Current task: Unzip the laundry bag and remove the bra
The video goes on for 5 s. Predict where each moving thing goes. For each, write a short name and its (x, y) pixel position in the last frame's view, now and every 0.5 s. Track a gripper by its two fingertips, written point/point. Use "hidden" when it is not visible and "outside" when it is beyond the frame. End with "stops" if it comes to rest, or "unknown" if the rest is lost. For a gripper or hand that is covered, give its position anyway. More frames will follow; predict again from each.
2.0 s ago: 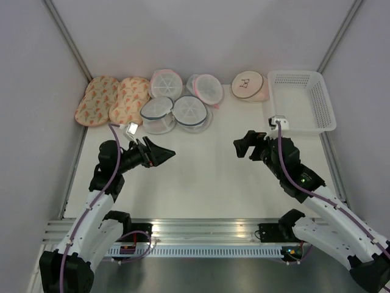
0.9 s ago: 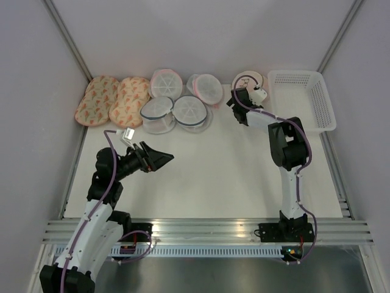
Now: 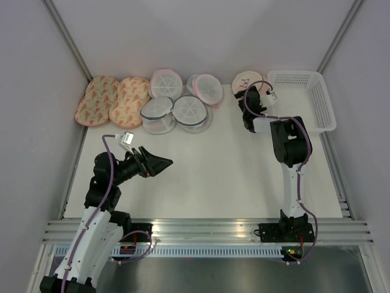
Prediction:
round beige mesh laundry bag: (250, 86) (250, 87) (241, 112) (232, 158) (223, 174) (220, 171) (219, 171) (201, 167) (201, 164) (199, 166) (200, 168)
robot's left gripper: (163, 161)/(172, 160) (163, 163)/(172, 163) (162, 163)/(172, 163) (177, 172)/(185, 172) (198, 180)/(208, 182) (203, 175)/(213, 176) (210, 172)/(210, 172) (194, 171)/(194, 171) (193, 170)/(193, 170) (193, 172)/(193, 172) (196, 175)/(196, 175)
robot's right gripper: (240, 92)/(248, 105) (242, 97)/(242, 97) (241, 118)/(241, 118) (242, 170)/(242, 170) (233, 184)/(233, 184) (229, 180)/(229, 180) (232, 182)/(232, 182) (237, 165)/(246, 165) (214, 187)/(225, 183) (202, 189)/(213, 185) (204, 189)/(207, 188)

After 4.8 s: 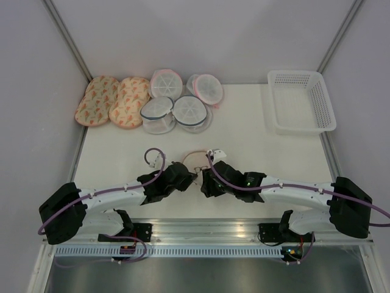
round beige mesh laundry bag: (200, 168) (199, 168) (191, 168) (192, 172) (209, 170) (218, 171) (208, 174) (206, 175) (202, 173) (212, 166) (219, 164)
robot's left gripper: (196, 175)/(196, 175) (195, 174)/(195, 174) (189, 174)/(189, 174) (182, 176)/(182, 176) (198, 173)/(203, 174) (198, 165)/(213, 166) (186, 188)/(197, 179) (200, 186)/(200, 186) (193, 179)/(193, 179) (211, 172)/(211, 172) (195, 167)/(212, 169)
robot's right gripper: (201, 189)/(209, 187) (210, 187)/(210, 187) (207, 185)/(207, 185) (219, 185)/(219, 185) (233, 186)/(233, 186) (240, 189)/(240, 189) (202, 201)/(202, 201) (198, 200)/(198, 200) (211, 199)/(211, 199) (238, 178)/(238, 178) (242, 176)/(242, 176)

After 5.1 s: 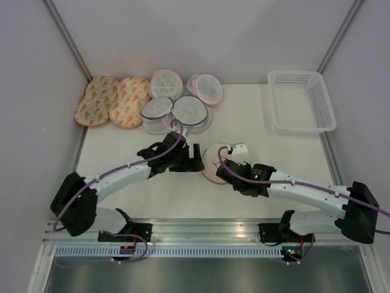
round beige mesh laundry bag: (219, 164) (213, 171) (211, 173) (211, 171) (212, 168) (209, 170) (207, 184) (205, 182) (208, 179) (215, 177) (217, 176)
robot's left gripper: (186, 168)/(204, 168) (186, 183)/(201, 177) (206, 177)/(208, 176) (200, 170)/(200, 170) (201, 169)/(213, 167) (177, 175)/(190, 169) (188, 184)/(199, 175) (197, 178)/(197, 178) (194, 175)/(194, 175) (184, 176)/(196, 167) (166, 172)/(177, 163)
robot's right gripper: (240, 179)/(240, 179) (206, 194)/(206, 194) (203, 195)/(203, 195) (218, 192)/(218, 192) (234, 182)/(234, 182) (215, 193)/(215, 193) (196, 200)/(196, 200) (202, 197)/(202, 197) (224, 193)/(224, 193) (239, 183)/(239, 183) (236, 176)/(249, 173)

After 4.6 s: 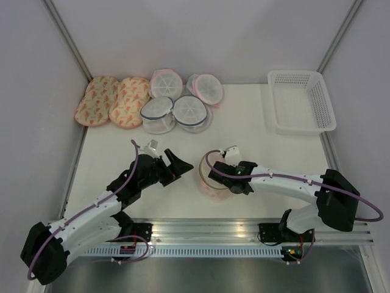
round beige mesh laundry bag: (216, 176) (218, 176) (219, 176) (220, 176) (222, 176) (223, 176) (224, 177) (226, 177) (218, 177) (214, 179) (210, 180)
pink bra: hidden hidden hidden hidden hidden hidden (222, 177) (219, 177) (212, 178) (209, 179) (206, 180)
robot's left gripper: (180, 174)/(192, 166) (166, 173)/(177, 164) (165, 175)/(177, 165) (164, 175)/(176, 166) (165, 175)/(177, 166) (191, 163)/(206, 159) (211, 159)/(223, 163) (202, 169)/(202, 169) (193, 182)/(193, 182) (194, 181)/(194, 181) (192, 176)/(192, 176)
robot's right gripper: (242, 183)/(245, 182) (230, 172)/(244, 169) (200, 164)/(211, 160) (199, 166)/(205, 164) (210, 165)/(210, 165) (230, 166)/(230, 166) (244, 171)/(244, 171) (252, 172)/(260, 174) (231, 158)/(254, 160) (189, 163)/(207, 158) (189, 177)/(203, 171)

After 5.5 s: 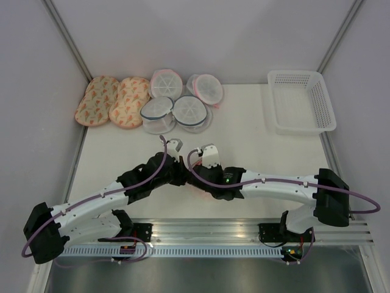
round beige mesh laundry bag: (206, 177) (210, 176) (210, 174) (209, 173) (204, 175) (200, 175) (200, 175) (199, 176) (194, 179) (194, 177) (203, 179)
pink bra: (202, 178) (202, 178) (201, 179) (199, 180) (195, 183) (193, 183) (193, 183) (192, 183) (188, 186) (188, 185) (198, 182)
robot's left gripper: (192, 174)/(192, 174) (188, 174)/(188, 174) (187, 174)/(187, 174) (185, 178)/(185, 178) (184, 178)/(184, 178) (184, 179)/(184, 179) (184, 179)/(184, 179) (183, 179)/(183, 179) (181, 182)/(181, 182) stops
robot's right gripper: (210, 178)/(212, 178) (233, 157)/(256, 157) (204, 170)/(218, 167) (187, 169)/(199, 166) (182, 175)/(184, 174) (188, 169)/(188, 169) (194, 162)/(197, 161) (179, 180)/(187, 177) (175, 185)/(180, 183) (180, 182)/(180, 182) (196, 171)/(196, 171)

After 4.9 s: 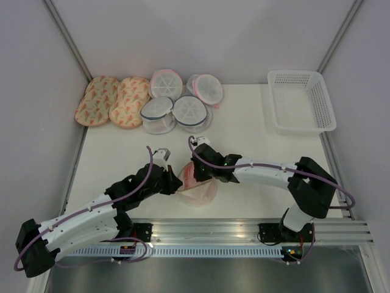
round beige mesh laundry bag: (203, 179) (205, 177) (211, 194) (209, 216) (209, 216) (211, 217) (213, 206) (208, 196) (197, 184) (202, 185) (203, 178)
pink bra: (197, 183) (200, 178) (198, 191) (195, 203) (195, 203) (194, 207) (196, 205) (193, 197) (193, 187) (195, 188) (192, 179)
robot's left gripper: (182, 182)/(182, 182) (183, 183)/(183, 183) (183, 183)/(183, 183) (183, 182)/(183, 182) (183, 183)/(183, 183) (179, 192)/(179, 192) (178, 195)/(178, 195) (178, 195)/(178, 195) (180, 191)/(180, 191) (181, 186)/(181, 186) (184, 184)/(184, 184)
robot's right gripper: (195, 176)/(195, 176) (200, 165)/(200, 165) (193, 187)/(193, 187) (191, 185)/(191, 185) (185, 195)/(191, 190) (181, 194)/(190, 189) (184, 190)/(184, 190) (187, 181)/(187, 181) (188, 177)/(188, 177) (185, 177)/(185, 177) (180, 163)/(180, 163)

